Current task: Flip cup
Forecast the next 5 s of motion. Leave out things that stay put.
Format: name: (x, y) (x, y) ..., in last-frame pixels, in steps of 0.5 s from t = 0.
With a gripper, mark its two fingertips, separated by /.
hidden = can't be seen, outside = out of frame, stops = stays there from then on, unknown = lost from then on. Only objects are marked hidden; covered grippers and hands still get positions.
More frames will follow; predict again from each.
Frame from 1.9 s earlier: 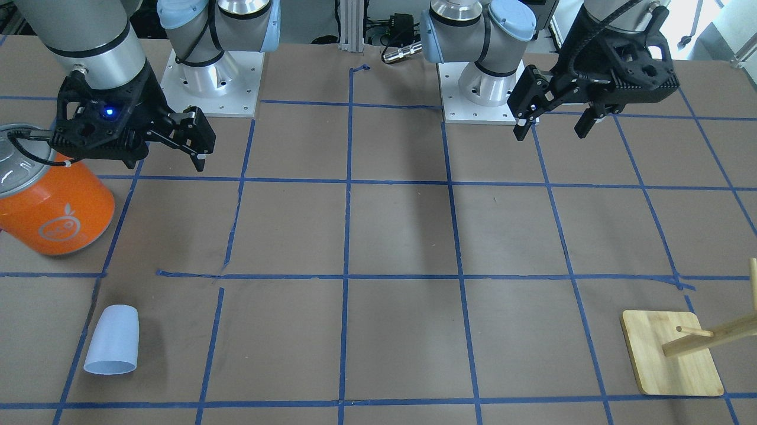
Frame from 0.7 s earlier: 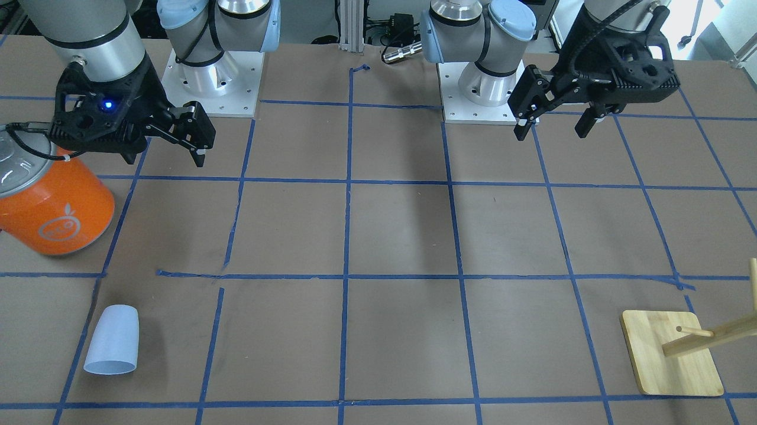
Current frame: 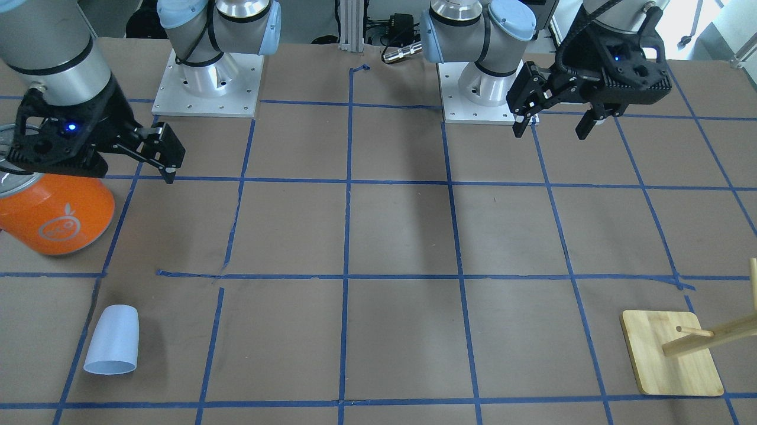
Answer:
light blue cup: (114, 340) (114, 340) (114, 340) (114, 340) (114, 341) (114, 345) (130, 350) (212, 358) (274, 348) (320, 324) (367, 300)
robot's right gripper: (171, 178)/(108, 173) (117, 247)/(56, 245) (120, 316)/(64, 317) (135, 329)/(83, 331) (144, 331)/(94, 333) (146, 338)/(97, 339) (145, 351)/(103, 354) (226, 349)/(181, 363) (319, 321)/(280, 342) (377, 289)/(360, 321) (385, 276)/(383, 308)

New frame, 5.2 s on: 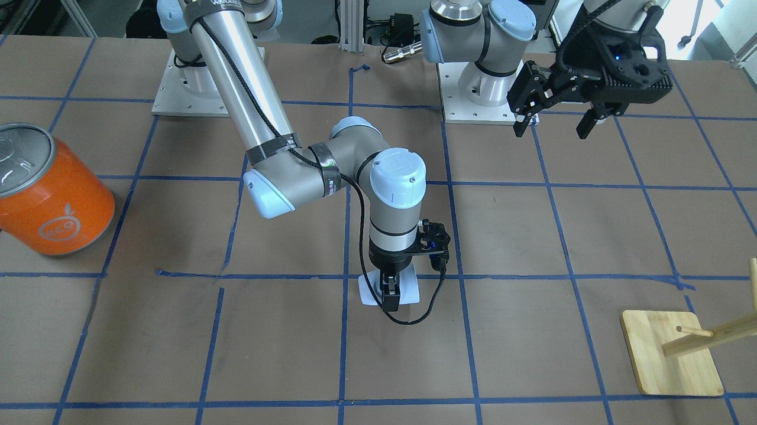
light blue cup: (389, 288) (390, 289) (393, 289) (393, 289) (393, 289) (393, 289) (393, 289) (393, 289) (394, 288) (395, 287) (437, 306)
robot's left gripper: (576, 136)/(518, 134) (576, 136)/(518, 134) (576, 136)/(518, 134) (575, 136)/(517, 134) (559, 163)/(510, 161) (520, 216)/(482, 213) (476, 274)/(448, 270) (437, 292)/(420, 289) (412, 286)/(402, 285) (401, 283)/(399, 283) (410, 294)/(409, 294)
robot's right gripper: (386, 275)/(387, 306) (387, 275)/(389, 306) (388, 270)/(390, 308) (386, 263)/(384, 302) (302, 271)/(267, 311) (212, 229)/(146, 244) (195, 175)/(130, 174) (210, 175)/(148, 173) stops

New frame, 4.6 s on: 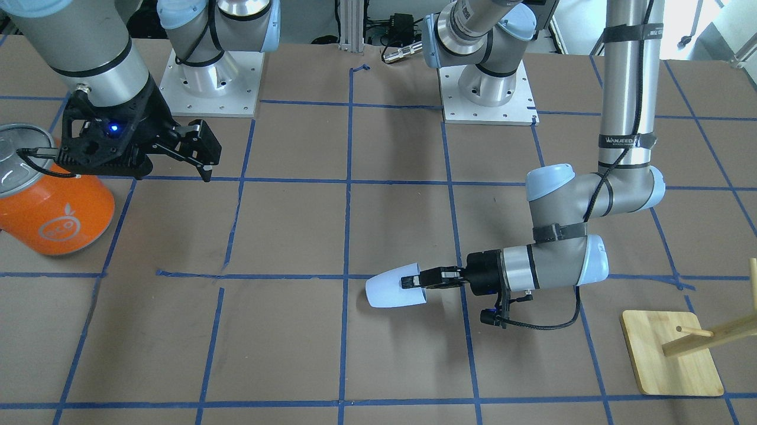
light blue cup: (395, 287) (442, 309) (489, 331) (520, 342) (536, 343) (547, 343) stops
robot's left gripper: (401, 284)/(399, 283) (412, 296)/(411, 296) (463, 323)/(461, 323) (519, 332)/(517, 332) (532, 337)/(529, 337) (548, 331)/(523, 328) (573, 287)/(518, 281) (560, 198)/(501, 189) (558, 161)/(498, 153) (563, 155)/(502, 152) (555, 152)/(495, 146)

